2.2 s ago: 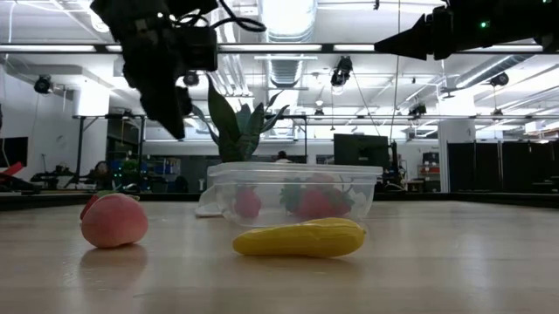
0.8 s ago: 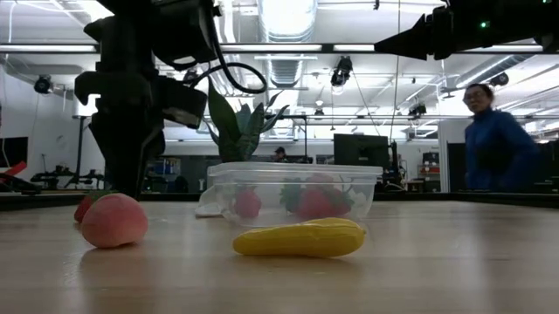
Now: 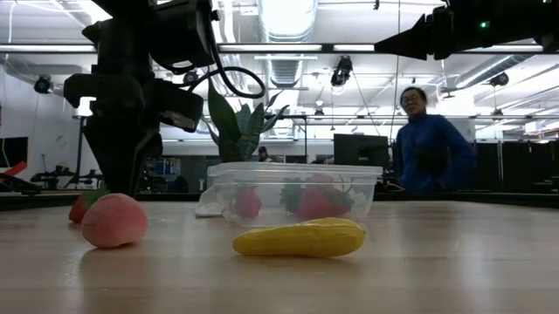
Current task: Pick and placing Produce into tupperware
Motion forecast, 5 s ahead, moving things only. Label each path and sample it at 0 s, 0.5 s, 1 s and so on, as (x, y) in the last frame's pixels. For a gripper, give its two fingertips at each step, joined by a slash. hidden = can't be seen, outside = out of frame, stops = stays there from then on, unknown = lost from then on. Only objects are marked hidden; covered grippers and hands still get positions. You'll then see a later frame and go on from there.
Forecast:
red strawberry with green leaves: (87, 208) (83, 208) (103, 188) (123, 167) (194, 143) (253, 130) (263, 151) (271, 166) (283, 202) stops
robot's left gripper: (138, 208)/(135, 206) (132, 212)/(129, 211) (126, 213)/(126, 213) (162, 169)/(162, 169) (251, 67)/(251, 67) (285, 99)/(285, 99) (289, 137)/(289, 137) (296, 134)/(296, 134) (298, 115)/(293, 110) outside (138, 1)/outside

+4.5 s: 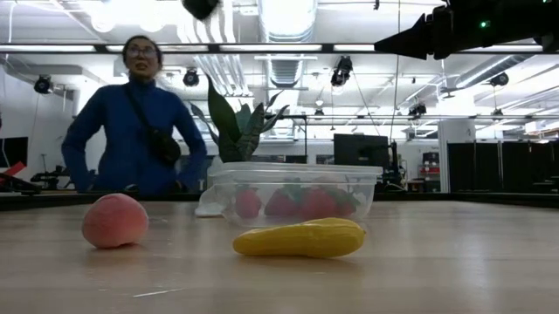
robot's left gripper: outside (138, 1)/outside (122, 56)/(109, 43) (139, 83)/(121, 61) (132, 143)/(111, 120) (136, 147)/(122, 116) (136, 165)/(133, 130) (130, 196)/(129, 172) (124, 211)/(124, 187) (126, 223)/(128, 202) (128, 230)/(131, 209)
robot's right gripper: (374, 48)/(376, 48) (374, 47)/(376, 46) (372, 36)/(374, 37) (372, 40)/(374, 40) (372, 45)/(374, 44) (372, 45)/(374, 44) (373, 47)/(375, 46) stops

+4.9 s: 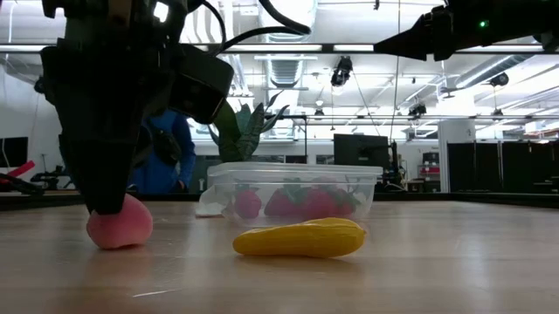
pink peach: (120, 222) (122, 222) (124, 222) (142, 210) (182, 180) (222, 151) (245, 151) (249, 188) (260, 201) (264, 202) (264, 202)
robot's left gripper: (128, 230)/(131, 209) (134, 231)/(138, 211) (135, 243)/(140, 226) (139, 236)/(140, 230) (168, 172)/(169, 164) (229, 128)/(230, 123) (261, 146)/(261, 142) (260, 180)/(261, 177) (275, 161)/(275, 151) (278, 14)/outside (283, 12)/outside

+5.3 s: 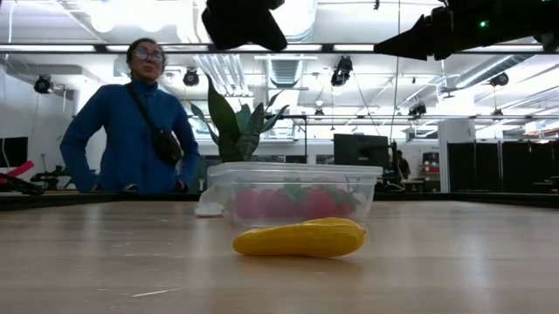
yellow squash: (300, 238) (300, 238) (300, 238) (300, 238) (300, 238) (300, 238) (300, 238) (301, 238) (304, 220) (294, 140) (284, 143)
robot's left gripper: (287, 38)/(285, 2) (282, 112)/(275, 86) (291, 116)/(285, 85) (328, 133)/(343, 98) (302, 153)/(315, 127) (293, 222)/(304, 217) (299, 236)/(312, 237) (300, 238)/(310, 239) (307, 236)/(307, 236) (295, 139)/(295, 139) (278, 130)/(278, 130)
robot's right gripper: (373, 50)/(375, 50) (374, 52)/(376, 52) (374, 53)/(376, 53) (376, 68)/(377, 67) stops

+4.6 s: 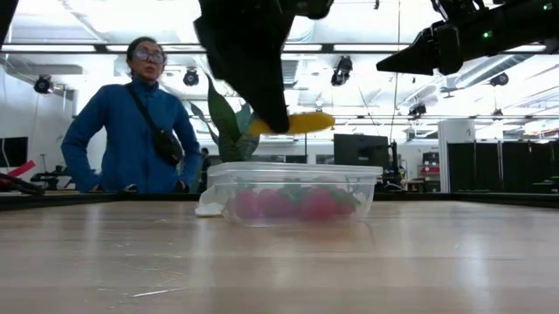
yellow squash: (292, 124) (282, 147) (273, 171) (267, 186) (265, 196) (262, 206) stops
robot's left gripper: (290, 127)/(290, 127) (279, 135)/(279, 135) (266, 157)/(266, 157) (288, 151)/(292, 145) outside outside (189, 37)/(188, 28) (189, 36)/(189, 30) (151, 41)/(150, 36) (141, 44)/(141, 44) (135, 49)/(135, 49)
robot's right gripper: (376, 68)/(377, 67) (376, 67)/(377, 66) (376, 67)/(377, 66) (376, 67)/(377, 66) (378, 73)/(378, 71) (376, 68)/(377, 67) (370, 41)/(372, 41) (402, 17)/(405, 20) (457, 10)/(455, 16) (447, 11)/(447, 11) outside

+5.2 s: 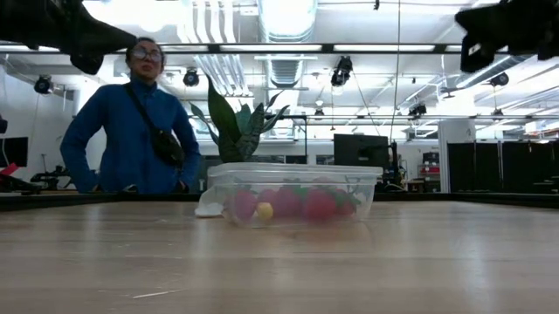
robot's left gripper: (133, 49)/(133, 49) (134, 61)/(134, 61) (134, 78)/(134, 78) (140, 89)/(140, 89) stops
robot's right gripper: (457, 16)/(457, 16) (432, 54)/(432, 54) (426, 79)/(426, 79) (427, 92)/(427, 92) (429, 101)/(429, 101) (434, 86)/(434, 86) (431, 92)/(431, 92) stops

